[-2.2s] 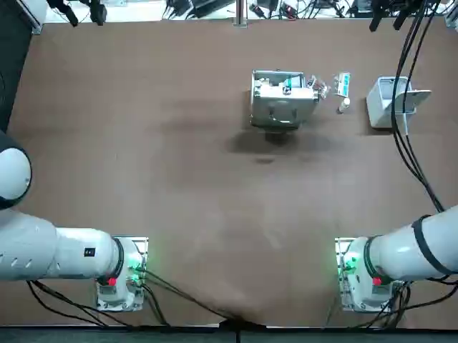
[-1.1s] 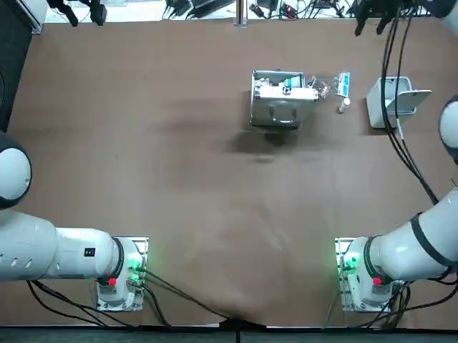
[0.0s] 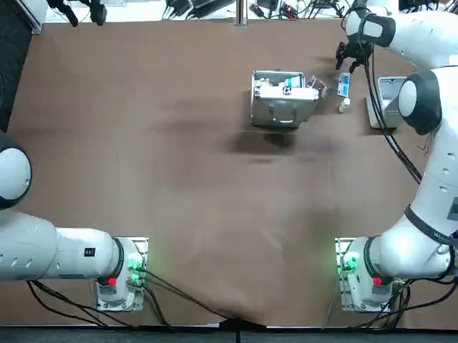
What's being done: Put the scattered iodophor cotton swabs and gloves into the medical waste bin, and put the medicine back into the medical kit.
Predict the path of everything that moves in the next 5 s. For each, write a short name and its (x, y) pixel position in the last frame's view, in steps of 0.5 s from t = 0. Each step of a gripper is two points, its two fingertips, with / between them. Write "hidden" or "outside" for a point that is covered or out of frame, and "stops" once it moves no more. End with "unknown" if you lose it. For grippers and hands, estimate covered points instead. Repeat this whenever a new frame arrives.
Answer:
blue and white packet: (342, 84) (342, 84) (342, 84) (342, 84) (341, 77) (360, 77) (383, 78) (391, 86) (384, 99) hidden hidden
right gripper: (337, 69)/(351, 72) (336, 73)/(347, 76) (336, 75)/(346, 78) (339, 76)/(343, 77) (340, 65)/(343, 66) (359, 63)/(362, 65) (381, 63)/(385, 65) (391, 68)/(399, 69) (382, 72)/(399, 74) (348, 60)/(367, 61) (321, 65)/(336, 71)

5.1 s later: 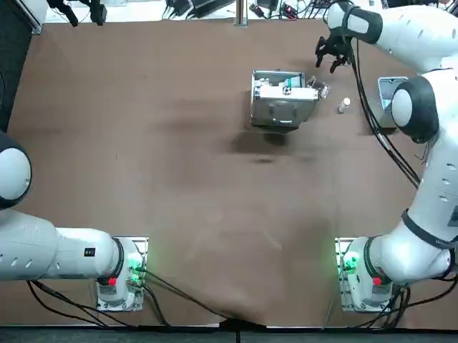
clear iodophor swab packet: (319, 86) (319, 86) (319, 86) (319, 86) (319, 86) (318, 86) (316, 78) (338, 48) (374, 48) (383, 66) (386, 87)
right gripper: (317, 66)/(331, 72) (306, 72)/(318, 81) (304, 76)/(315, 84) (304, 79)/(313, 86) (307, 81)/(312, 86) (308, 80)/(312, 83) (308, 69)/(311, 71) (332, 37)/(336, 39) (370, 36)/(373, 38) (384, 52)/(390, 56) (393, 70)/(403, 75)

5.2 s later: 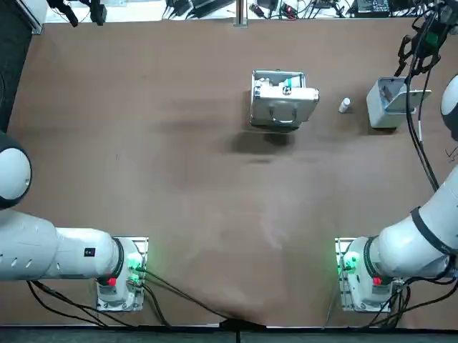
small white medicine bottle: (344, 105) (344, 105) (344, 105) (344, 105) (344, 105) (344, 105) (344, 105) (344, 105) (344, 105) (340, 92) (322, 71)
right gripper: (396, 76)/(407, 81) (376, 78)/(389, 81) (356, 79)/(372, 80) (343, 85)/(360, 83) (343, 98)/(359, 94) (342, 101)/(355, 99) (341, 105)/(351, 103) (341, 106)/(349, 104) (341, 106)/(349, 104) (336, 92)/(346, 91) (318, 70)/(327, 71)

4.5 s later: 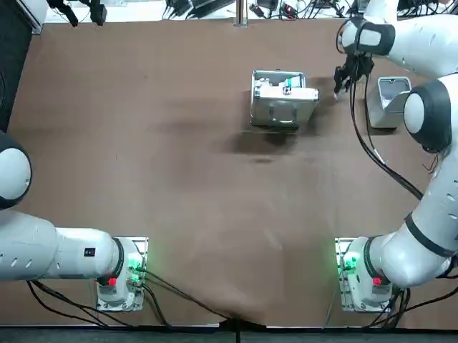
small white medicine bottle: (340, 92) (322, 71) (301, 65) (287, 71) (277, 79) stops
right gripper: (336, 92)/(346, 91) (318, 70)/(327, 71) (296, 63)/(306, 66) (283, 69)/(293, 72) (273, 76)/(283, 79) (270, 75)/(283, 79) (269, 73)/(285, 77) (280, 57)/(299, 62) (311, 35)/(332, 38) (344, 24)/(368, 26) (360, 19)/(386, 21)

